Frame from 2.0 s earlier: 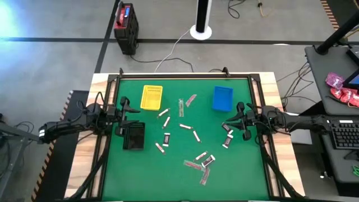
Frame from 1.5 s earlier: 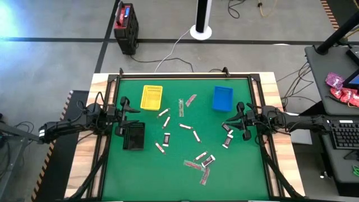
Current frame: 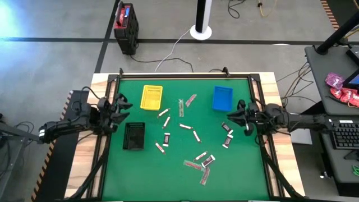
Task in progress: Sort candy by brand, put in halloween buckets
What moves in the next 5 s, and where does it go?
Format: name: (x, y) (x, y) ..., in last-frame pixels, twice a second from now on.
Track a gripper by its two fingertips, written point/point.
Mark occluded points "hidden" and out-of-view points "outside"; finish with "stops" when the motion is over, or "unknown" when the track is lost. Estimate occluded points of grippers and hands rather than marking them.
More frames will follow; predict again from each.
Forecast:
left gripper: (133, 105)/(130, 113) (135, 106)/(132, 114) (137, 107)/(134, 114) (145, 107)/(144, 114) (154, 108)/(155, 115) (157, 111)/(158, 118) (159, 116)/(159, 124) (158, 119)/(158, 126) (157, 118)/(157, 126) (156, 117)/(155, 125) (152, 115)/(151, 124)
right gripper: (227, 115)/(227, 118) (219, 117)/(219, 120) (211, 119)/(210, 122) (208, 121)/(207, 124) (205, 122)/(204, 126) (198, 123)/(198, 126) (195, 127)/(197, 132) (201, 128)/(207, 133) (197, 130)/(202, 135) (193, 133)/(199, 136) (195, 135)/(198, 136)

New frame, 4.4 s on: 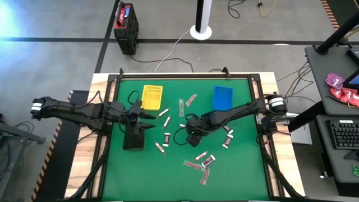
right gripper: (193, 132)/(199, 136) (194, 134)/(198, 136) (196, 133)/(198, 134) (208, 108)/(211, 109) (219, 98)/(221, 99) (218, 98)/(224, 99) (198, 111)/(202, 117) (186, 121)/(187, 129) (187, 123)/(186, 129) (187, 126)/(186, 128) (205, 114)/(205, 116)

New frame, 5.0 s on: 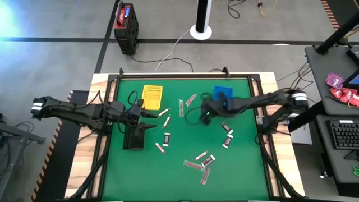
red candy in clear wrapper: (181, 108) (181, 108) (181, 108) (181, 108) (181, 108) hidden hidden hidden (170, 120) hidden hidden
left gripper: (158, 117)/(157, 126) (160, 118)/(158, 127) (163, 117)/(164, 125) (174, 112)/(176, 119) (178, 105)/(180, 115) (180, 104)/(182, 113) (181, 106)/(181, 111) (175, 113)/(175, 115) (161, 122)/(161, 125) (148, 128)/(149, 131) (136, 134)/(137, 136)
right gripper: (205, 114)/(205, 116) (214, 107)/(214, 110) (218, 105)/(219, 110) (217, 109)/(219, 116) (219, 110)/(222, 116) (219, 110)/(222, 116) (219, 110)/(222, 116) (219, 111)/(222, 117) (218, 111)/(221, 117) (217, 111)/(220, 117) (215, 112)/(218, 118)

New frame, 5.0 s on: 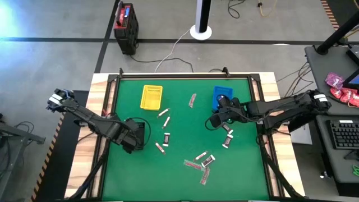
red candy in clear wrapper: (194, 166) (194, 166) (194, 166) (194, 166) (194, 166) hidden hidden hidden hidden (164, 157) (160, 151)
left gripper: (136, 134)/(137, 136) (143, 135)/(143, 139) (150, 135)/(149, 142) (148, 129)/(147, 136) (147, 127)/(147, 133) (148, 127)/(147, 134) (148, 127)/(148, 134) (149, 127)/(149, 134) (152, 131)/(152, 138) (155, 143)/(153, 149) (156, 142)/(153, 149)
right gripper: (215, 112)/(218, 118) (208, 123)/(210, 129) (200, 134)/(201, 141) (194, 146)/(195, 154) (191, 152)/(192, 160) (190, 157)/(191, 166) (193, 162)/(191, 168) (192, 164)/(192, 166) (177, 158)/(177, 160) (159, 155)/(160, 158) (156, 150)/(157, 152)

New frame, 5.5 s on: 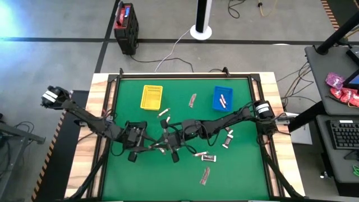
red candy in clear wrapper: (155, 146) (153, 145) (148, 140) (143, 137) (138, 135) (136, 134) hidden hidden hidden hidden hidden
left gripper: (156, 141)/(154, 149) (153, 143)/(152, 145) (151, 141)/(150, 144) (145, 137)/(143, 143) (139, 132)/(136, 141) (138, 129)/(134, 140) (141, 128)/(138, 138) stops
right gripper: (153, 145)/(153, 147) (153, 141)/(154, 145) (152, 131)/(153, 140) (157, 130)/(158, 139) (162, 129)/(163, 139) (166, 131)/(167, 140) (167, 135)/(167, 144) (166, 136)/(166, 143) (168, 139)/(168, 142) (180, 139)/(180, 142) (184, 140)/(184, 142)

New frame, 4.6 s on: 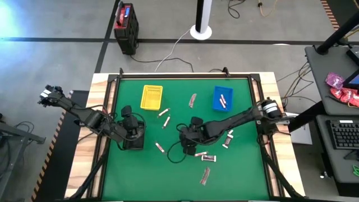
brown mini chocolate bar: hidden (186, 141) (183, 140) (182, 141) (181, 140) (180, 139) (178, 139) (175, 139) (172, 139) (175, 145) (177, 146)
left gripper: (142, 127)/(140, 137) (143, 127)/(140, 137) (144, 126)/(141, 136) (146, 124)/(143, 135) (147, 122)/(144, 134) (148, 123)/(145, 134) (149, 125)/(147, 135) (152, 130)/(151, 138) (155, 136)/(154, 141) (159, 133)/(158, 142) (161, 134)/(160, 143)
right gripper: (183, 139)/(183, 141) (185, 140)/(185, 143) (183, 140)/(183, 143) (182, 141)/(181, 143) (183, 141)/(181, 142) (182, 140)/(180, 141) (180, 139)/(179, 141) (176, 138)/(175, 141) (172, 138)/(172, 141) (169, 136)/(173, 143) (174, 138)/(177, 147)

